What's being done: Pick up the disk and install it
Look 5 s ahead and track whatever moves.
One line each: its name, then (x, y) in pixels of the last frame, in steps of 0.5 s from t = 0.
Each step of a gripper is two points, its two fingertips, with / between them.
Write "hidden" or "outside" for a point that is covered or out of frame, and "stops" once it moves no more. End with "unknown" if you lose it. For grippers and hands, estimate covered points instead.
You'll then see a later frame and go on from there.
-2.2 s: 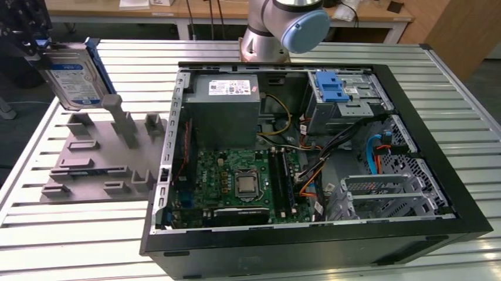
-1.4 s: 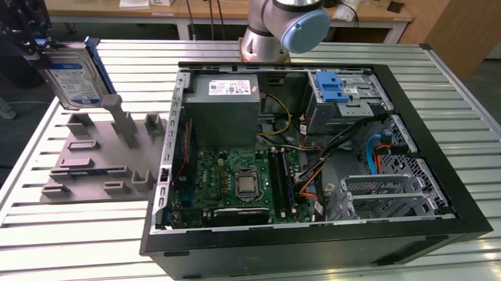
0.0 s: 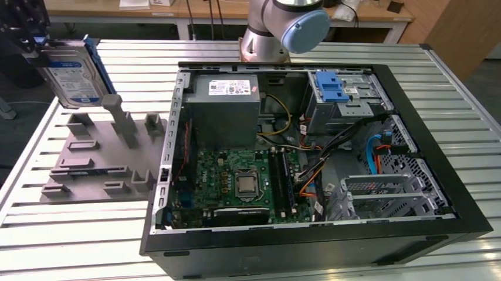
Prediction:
hard disk in blue caddy: (73, 74) (72, 73) (71, 71) (70, 69) (68, 66) (66, 64) (65, 62) (63, 59) (62, 57) (61, 54) (59, 51)
gripper: (52, 56)/(46, 65) (51, 55)/(45, 64) (50, 54)/(44, 63) (48, 50)/(42, 59) (46, 47)/(40, 56) (45, 45)/(38, 54) (43, 42)/(37, 51) (42, 40)/(35, 49) (40, 37)/(33, 46) (39, 34)/(31, 43) (37, 31)/(30, 40)

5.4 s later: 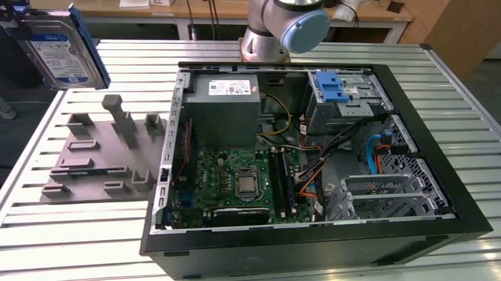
hard disk in blue caddy: (58, 49) (56, 46) (55, 43) (53, 40) (51, 38) (50, 35) (48, 32) (47, 30) (46, 28) (44, 25) (43, 23)
gripper: (35, 29)/(28, 38) (33, 26)/(26, 35) (31, 22)/(24, 31) (29, 18)/(21, 27) (27, 15)/(19, 24) (25, 12)/(17, 21) (23, 9)/(15, 18) (21, 7)/(13, 15) (20, 4)/(12, 13) (19, 2)/(10, 11) outside/(8, 8)

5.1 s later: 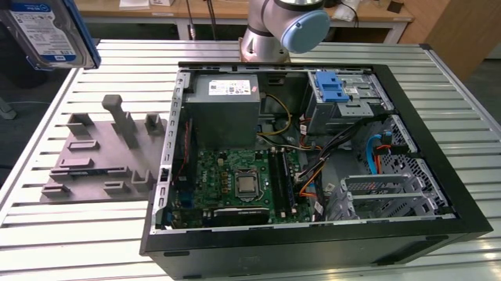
hard disk in blue caddy: (43, 23) (42, 20) (41, 18) (41, 18) (40, 19) (40, 20) (40, 20) (42, 21) (42, 21) (41, 19) (37, 12)
gripper: outside/(8, 8) outside/(6, 5) outside/(5, 2) outside/(4, 2) outside/(4, 3) outside/(2, 4) outside/(4, 5) outside/(6, 5) outside/(6, 5) outside/(6, 5) outside

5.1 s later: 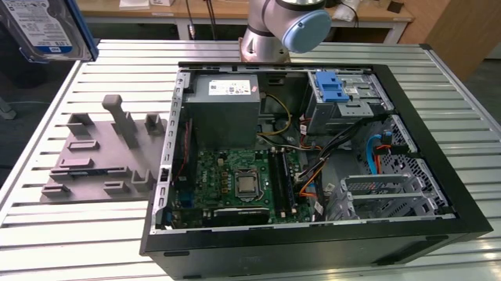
hard disk in blue caddy: (37, 11) (34, 15) (32, 19) (33, 21) (37, 22) (40, 23) (41, 25) (42, 26) (43, 28) (48, 29) (53, 31)
gripper: outside outside outside outside outside outside/(2, 5) outside/(1, 7) outside (11, 1)/(0, 10) (18, 2)/(8, 12) (23, 4)/(13, 13)

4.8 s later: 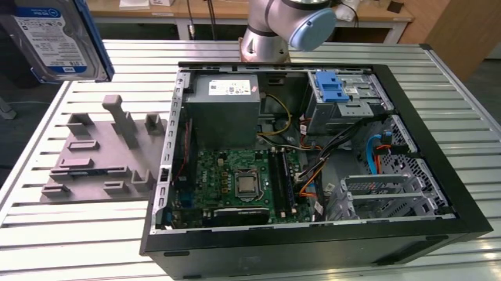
hard disk in blue caddy: (52, 30) (54, 32) (55, 33) (56, 35) (59, 37) (62, 38) (66, 40) (70, 41) (74, 42) (78, 43) (81, 44)
gripper: (22, 3)/(11, 12) (24, 5)/(14, 14) (25, 7)/(14, 16) (26, 8)/(15, 18) (29, 10)/(18, 19) (32, 11)/(22, 21) (36, 12)/(26, 22) (41, 13)/(31, 23) (45, 14)/(36, 24) (49, 15)/(40, 26) (53, 16)/(44, 27)

